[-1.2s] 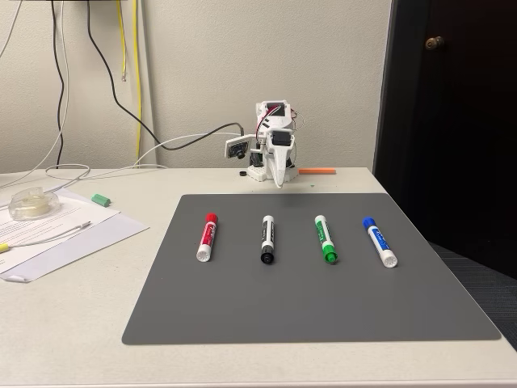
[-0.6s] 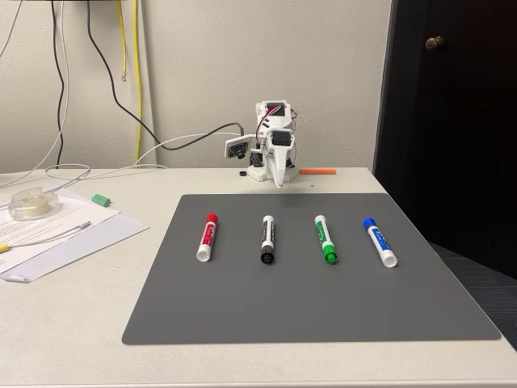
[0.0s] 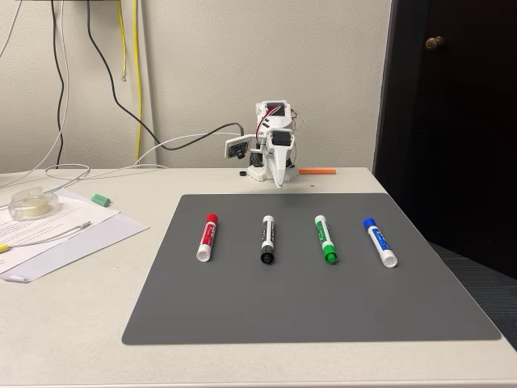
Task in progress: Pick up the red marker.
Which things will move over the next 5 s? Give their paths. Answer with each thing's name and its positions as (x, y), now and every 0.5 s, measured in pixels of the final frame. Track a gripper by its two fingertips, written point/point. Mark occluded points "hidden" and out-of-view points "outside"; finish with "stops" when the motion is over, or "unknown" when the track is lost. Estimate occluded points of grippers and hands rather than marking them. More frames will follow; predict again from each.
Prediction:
white robot gripper: (279, 188)/(279, 185) (263, 170)/(265, 167) (213, 160)/(216, 159) (181, 172)/(187, 171) (190, 191)/(195, 189) (198, 208)/(215, 209) (198, 221)/(226, 224) (195, 230)/(224, 232) (200, 240)/(225, 240) (204, 243)/(220, 244) (203, 240)/(218, 241)

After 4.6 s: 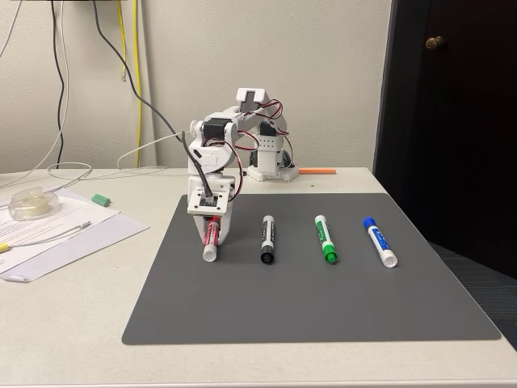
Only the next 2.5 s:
red marker: (212, 237) (210, 233) (250, 168) (281, 111) (289, 95) (286, 110)
white robot gripper: (204, 243)/(220, 244) (203, 239)/(218, 240) (243, 172)/(257, 173) (275, 115)/(284, 114) (285, 100)/(287, 94) (282, 114)/(283, 108)

